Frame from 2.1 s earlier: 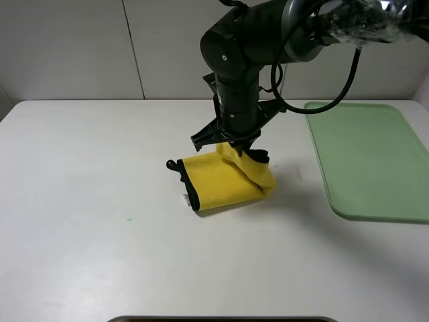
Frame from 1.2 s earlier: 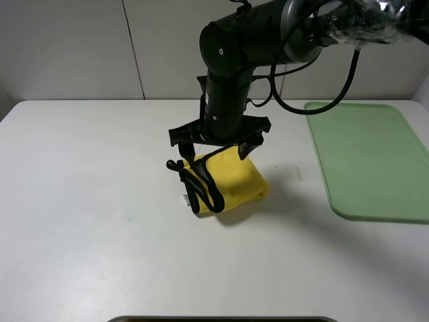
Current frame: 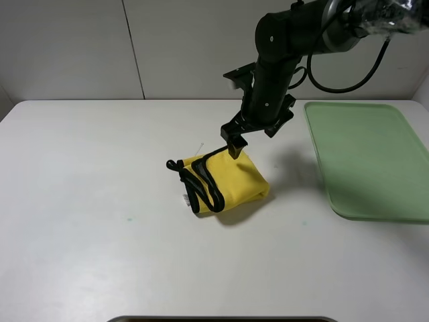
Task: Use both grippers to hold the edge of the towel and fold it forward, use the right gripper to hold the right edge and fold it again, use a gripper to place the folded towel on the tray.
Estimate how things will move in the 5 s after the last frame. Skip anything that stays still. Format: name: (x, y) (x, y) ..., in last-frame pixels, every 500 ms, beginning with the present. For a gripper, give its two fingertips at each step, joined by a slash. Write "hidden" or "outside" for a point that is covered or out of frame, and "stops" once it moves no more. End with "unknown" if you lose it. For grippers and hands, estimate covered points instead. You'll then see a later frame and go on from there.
yellow towel with black trim: (223, 180) (223, 182) (223, 182) (226, 180) (236, 175) (249, 168) (268, 159) (302, 149) (335, 143) (349, 143) (363, 143)
black robot gripper: (235, 159)/(270, 138) (233, 175)/(265, 154) (231, 178)/(262, 158) (239, 172)/(248, 166) (249, 162)/(254, 158) (260, 150)/(264, 147) (278, 141)/(282, 138) (314, 135)/(318, 132) (349, 134)/(353, 131) (362, 134)/(367, 131) (376, 135)/(381, 131)

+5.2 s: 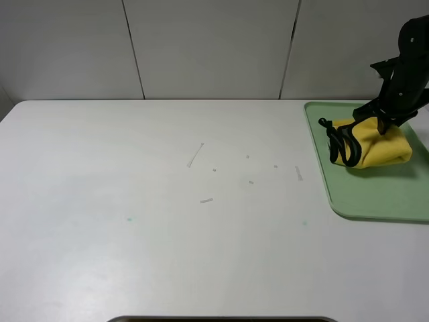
black robot gripper: (381, 135)/(386, 131) (368, 134)/(412, 125) (367, 128)/(420, 122) (370, 118)/(428, 120) (384, 114)/(428, 117) (409, 139)/(428, 141) outside outside outside outside outside

